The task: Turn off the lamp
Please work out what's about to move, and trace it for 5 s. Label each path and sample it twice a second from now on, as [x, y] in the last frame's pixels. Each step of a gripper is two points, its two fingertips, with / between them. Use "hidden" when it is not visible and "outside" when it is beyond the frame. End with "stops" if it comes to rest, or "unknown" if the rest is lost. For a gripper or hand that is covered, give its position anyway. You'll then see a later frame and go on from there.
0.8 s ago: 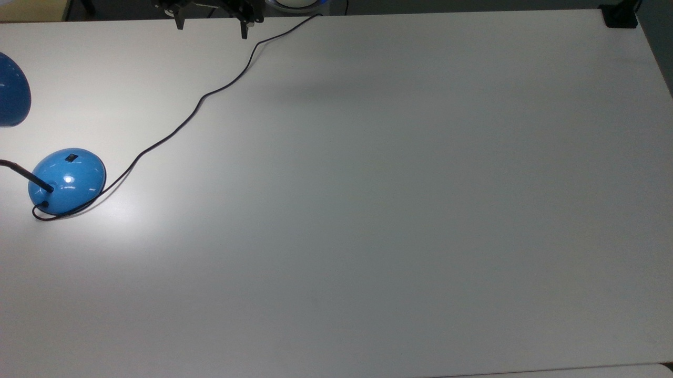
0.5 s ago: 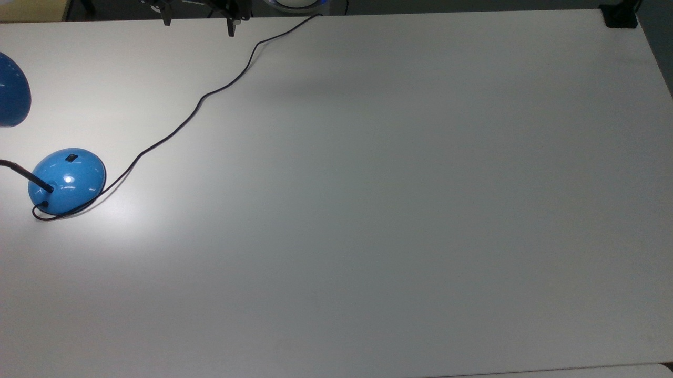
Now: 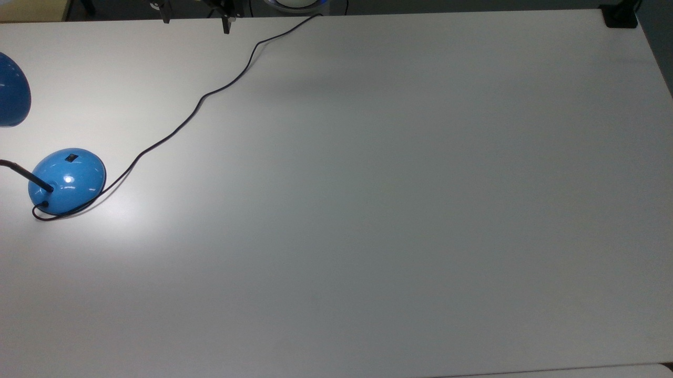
gripper: [169, 22]/[224, 32] [162, 50]/[172, 52] [104, 78]/[104, 78] [70, 120]/[70, 120] [74, 146]/[74, 146] [71, 147]/[71, 147] [73, 152]/[73, 152] [70, 157]/[71, 158] [77, 162]/[77, 162] [76, 159]/[77, 159] [73, 157]/[74, 157]

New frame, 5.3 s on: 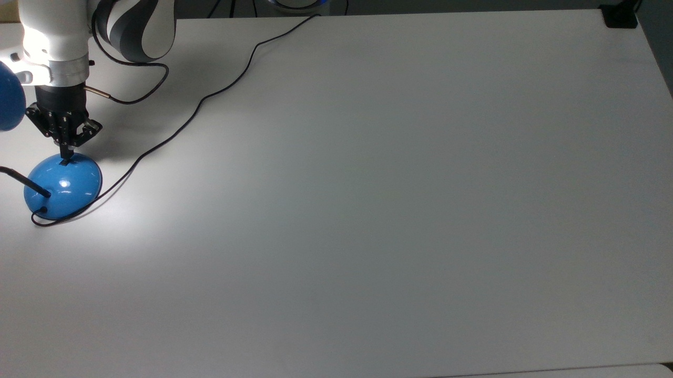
gripper: [68, 156]/[68, 156] [71, 156]/[71, 156] [70, 154]/[70, 154] [70, 154]/[70, 154] [65, 154]/[65, 154] [66, 158]/[67, 159] [63, 157]/[63, 157] [67, 158]/[67, 158] [67, 157]/[67, 157] [78, 133]/[79, 133] [137, 109]/[146, 112]

